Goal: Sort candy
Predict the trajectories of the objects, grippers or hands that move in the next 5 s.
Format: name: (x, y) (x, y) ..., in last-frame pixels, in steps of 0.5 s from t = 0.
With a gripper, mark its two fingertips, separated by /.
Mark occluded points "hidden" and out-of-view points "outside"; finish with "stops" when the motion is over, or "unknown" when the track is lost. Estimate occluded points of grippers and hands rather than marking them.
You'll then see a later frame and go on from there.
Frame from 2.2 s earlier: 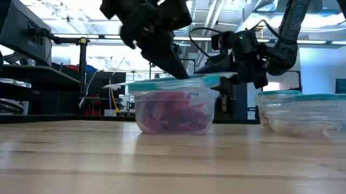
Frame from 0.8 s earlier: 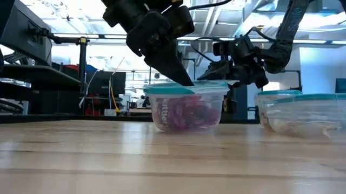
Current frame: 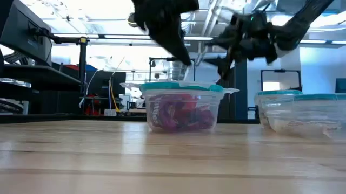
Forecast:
clear candy container with teal lid: (182, 106) (182, 106) (182, 106) (183, 107) (185, 107) (185, 107) (180, 106) (181, 106) (187, 106) (193, 106) (196, 106)
left gripper: (190, 65)/(187, 64) (159, 63)/(165, 56) (128, 69)/(145, 55) (133, 83)/(142, 60) (132, 77)/(137, 52) (133, 59)/(130, 54) (135, 83)/(133, 81) (136, 100)/(135, 96) (143, 106)/(143, 102) (144, 75)/(126, 77) (155, 71)/(127, 74)
right gripper: (207, 44)/(208, 61) (217, 49)/(227, 63) (230, 62)/(257, 73) (228, 58)/(260, 72) (223, 48)/(256, 67) (177, 57)/(211, 78) (164, 81)/(197, 94) (165, 81)/(198, 95) (164, 82)/(198, 96) (170, 65)/(203, 78) (205, 68)/(227, 79)

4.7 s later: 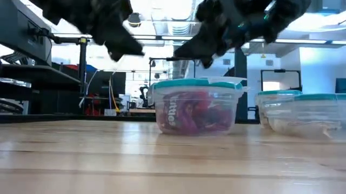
clear candy container with teal lid: (196, 106) (196, 106) (186, 105) (178, 105) stops
left gripper: (144, 55)/(115, 61) (162, 81)/(134, 82) (158, 80)/(142, 80) (154, 77)/(148, 74) (147, 70)/(146, 56) (141, 63)/(144, 38) (120, 58)/(125, 30) (106, 86)/(110, 45) (129, 89)/(116, 58) (149, 114)/(132, 78) (154, 110)/(135, 77)
right gripper: (174, 54)/(206, 68) (224, 77)/(241, 86) (234, 93)/(251, 92) (240, 105)/(258, 95) (237, 98)/(249, 89) (227, 74)/(236, 84) (223, 73)/(231, 79) (223, 73)/(231, 79) (225, 74)/(234, 79) (220, 73)/(229, 78) (223, 73)/(231, 78)

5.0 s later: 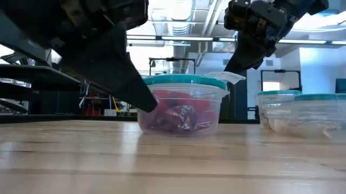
clear candy container with teal lid: (178, 105) (178, 105) (186, 101) (188, 104) (187, 106) (186, 106) (186, 107) (187, 107) (187, 107) (190, 107) (194, 108)
left gripper: (154, 110)/(135, 77) (152, 118)/(137, 91) (127, 134)/(128, 121) (109, 104)/(109, 88) (118, 93)/(116, 80) (132, 89)/(130, 82) (143, 91)/(140, 87) (148, 102)/(146, 97) (152, 114)/(151, 107) (158, 96)/(146, 90) (163, 59)/(134, 55)
right gripper: (223, 73)/(231, 78) (222, 74)/(236, 80) (220, 74)/(255, 77) (199, 52)/(233, 61) (182, 59)/(217, 70) (167, 74)/(205, 85) (158, 84)/(197, 95) (158, 85)/(195, 95) (157, 85)/(193, 96) (173, 78)/(210, 85) (199, 66)/(238, 68)

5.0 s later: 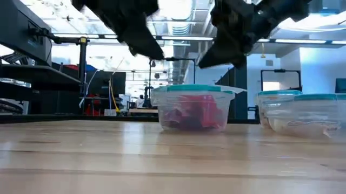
clear candy container with teal lid: (194, 108) (194, 107) (194, 107) (194, 107) (194, 107) (194, 107) (194, 107) (194, 107) (194, 107) (190, 101) (184, 102)
left gripper: (163, 59)/(134, 55) (168, 57)/(139, 55) (168, 57)/(139, 55) (148, 63)/(125, 55) (146, 71)/(123, 66) (147, 74)/(126, 71) (149, 73)/(135, 62) (148, 72)/(142, 55) (142, 76)/(142, 59) (141, 98)/(144, 80) (128, 100)/(135, 78)
right gripper: (199, 66)/(238, 68) (207, 62)/(243, 64) (207, 58)/(242, 62) (183, 55)/(224, 65) (178, 53)/(221, 67) (181, 58)/(225, 73) (180, 61)/(225, 79) (171, 66)/(220, 82) (167, 71)/(217, 85) (169, 73)/(213, 85) (154, 66)/(203, 78)

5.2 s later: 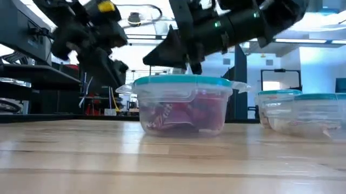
clear candy container with teal lid: (183, 105) (180, 99) (181, 99) (182, 99) (186, 94) (163, 87) (175, 97) (185, 103) (191, 104) (197, 105) (202, 105)
left gripper: (118, 93)/(128, 68) (114, 91)/(129, 70) (109, 99)/(127, 75) (135, 109)/(139, 84) (141, 110)/(144, 87) (146, 105)/(151, 86) (143, 77)/(146, 58) (141, 65)/(142, 43) (142, 74)/(141, 47) (143, 83)/(140, 50) (146, 91)/(142, 67)
right gripper: (143, 61)/(197, 74) (151, 73)/(197, 84) (150, 73)/(198, 84) (151, 73)/(198, 84) (156, 68)/(202, 81) (150, 62)/(196, 75) (167, 69)/(213, 78) (183, 72)/(230, 78) (196, 71)/(247, 74) (208, 70)/(265, 69) (214, 73)/(266, 73)

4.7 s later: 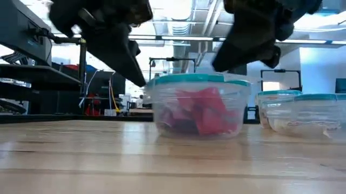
clear candy container with teal lid: (199, 105) (204, 105) (208, 105) (212, 104) (216, 104) (217, 104) (217, 105) (215, 103) (216, 106) (220, 109) (226, 110)
left gripper: (143, 86)/(139, 52) (148, 94)/(144, 77) (153, 102)/(148, 102) (146, 92)/(140, 84) (137, 77)/(130, 56) (144, 81)/(136, 58) (152, 91)/(144, 67) (157, 107)/(150, 79) (145, 81)/(139, 57) (136, 54)/(132, 34) (134, 44)/(130, 26)
right gripper: (214, 69)/(272, 67) (214, 75)/(262, 77) (215, 81)/(253, 86) (198, 78)/(239, 86) (178, 73)/(225, 84) (175, 72)/(222, 84) (175, 72)/(222, 84) (170, 71)/(218, 83) (186, 80)/(222, 90) (204, 65)/(233, 73) (232, 33)/(260, 48)

